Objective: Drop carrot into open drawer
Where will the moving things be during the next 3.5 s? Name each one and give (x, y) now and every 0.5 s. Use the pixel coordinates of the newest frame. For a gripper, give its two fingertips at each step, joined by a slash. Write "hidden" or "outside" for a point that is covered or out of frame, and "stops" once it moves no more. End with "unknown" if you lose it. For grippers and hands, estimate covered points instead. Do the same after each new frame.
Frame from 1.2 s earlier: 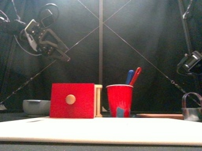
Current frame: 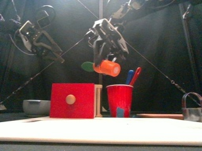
orange toy carrot: (104, 68) (93, 69) (90, 72) (87, 76) (83, 78) (80, 81) stops
left gripper: (64, 61)/(62, 53) (62, 61)/(60, 52) (62, 61)/(60, 51) (61, 60)/(59, 51) (58, 60)/(57, 51) stops
right gripper: (97, 66)/(106, 67) (86, 68)/(96, 68) (83, 71)/(93, 72) (80, 76)/(90, 76) (76, 79)/(86, 78) (73, 82)/(85, 81) (74, 84)/(88, 82) (76, 84)/(91, 81)

